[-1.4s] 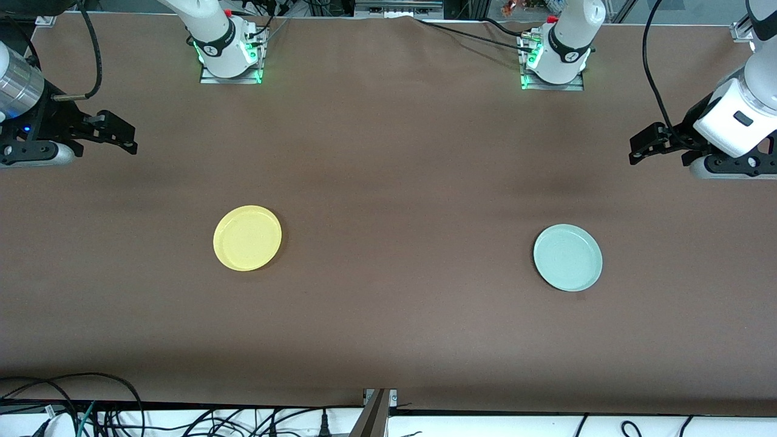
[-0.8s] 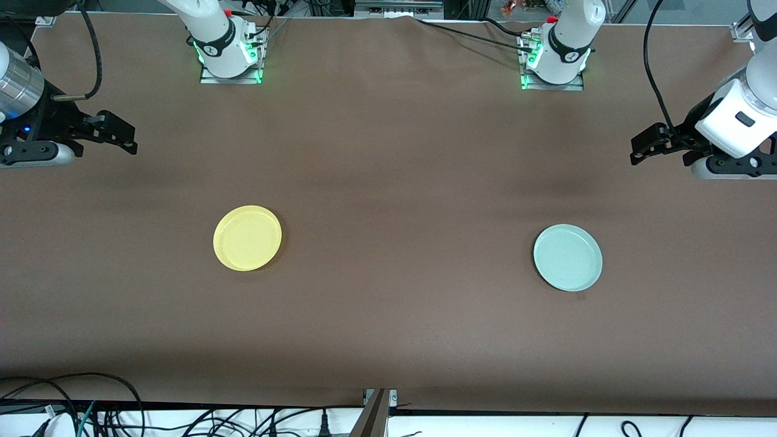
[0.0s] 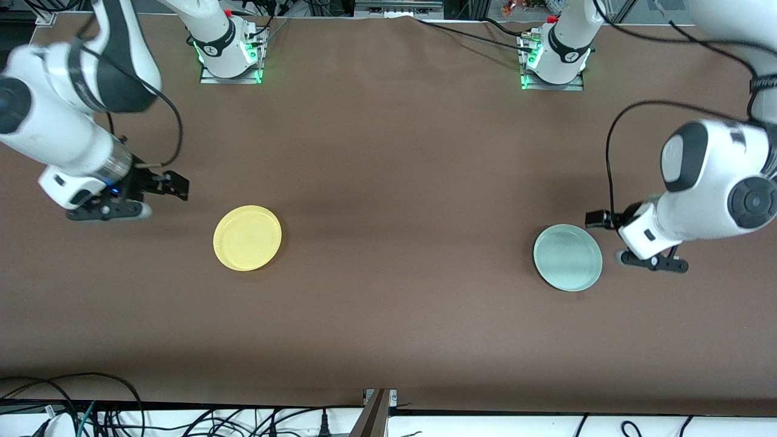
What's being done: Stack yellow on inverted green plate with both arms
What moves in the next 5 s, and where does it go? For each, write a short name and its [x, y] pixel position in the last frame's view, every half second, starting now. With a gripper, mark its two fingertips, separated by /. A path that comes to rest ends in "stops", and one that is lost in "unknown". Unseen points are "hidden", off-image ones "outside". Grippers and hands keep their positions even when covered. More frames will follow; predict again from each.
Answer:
yellow plate: [248, 238] [248, 238] [248, 238] [248, 238] [248, 238] [255, 242] [267, 245] [266, 244] [267, 243] [280, 239] [347, 224]
pale green plate: [568, 257] [568, 257] [568, 257] [565, 255] [561, 250] [516, 239] [483, 224] [468, 220] [446, 221] stops
robot's left gripper: [589, 226]/[626, 233] [585, 271]/[617, 286] [583, 276]/[604, 287] [590, 277]/[593, 278] [593, 268]/[594, 269] [540, 252]/[541, 253] [488, 223]/[489, 223] [457, 215]/[460, 215] [395, 200]/[424, 200] [431, 222]/[470, 218] [568, 225]/[618, 225]
robot's right gripper: [143, 200]/[184, 197] [180, 224]/[215, 222] [197, 232]/[224, 230] [209, 233]/[219, 233] [213, 236]/[220, 236] [215, 241]/[216, 241] [232, 246]/[233, 246] [230, 244]/[231, 244] [230, 244]/[230, 244] [239, 241]/[240, 241] [291, 228]/[292, 228]

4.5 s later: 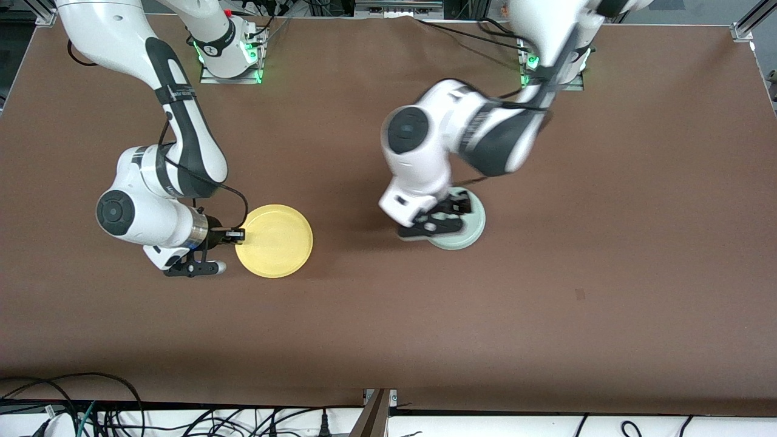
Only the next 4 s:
yellow plate: [274, 240] [342, 225] [409, 209] [452, 203] [456, 209] [455, 212] stops
robot's left gripper: [421, 220]/[460, 216] [559, 227]/[608, 226] [640, 184]/[692, 187] [657, 161]/[708, 162] [653, 156]/[706, 158] [648, 155]/[702, 157] stops
robot's right gripper: [237, 241]/[238, 241] [285, 229]/[286, 229] [380, 207]/[381, 207] [422, 189]/[423, 189] [426, 198]/[427, 198] [425, 201]/[426, 201] [418, 204]/[426, 207] [381, 219]/[411, 232] [296, 196]/[332, 211]

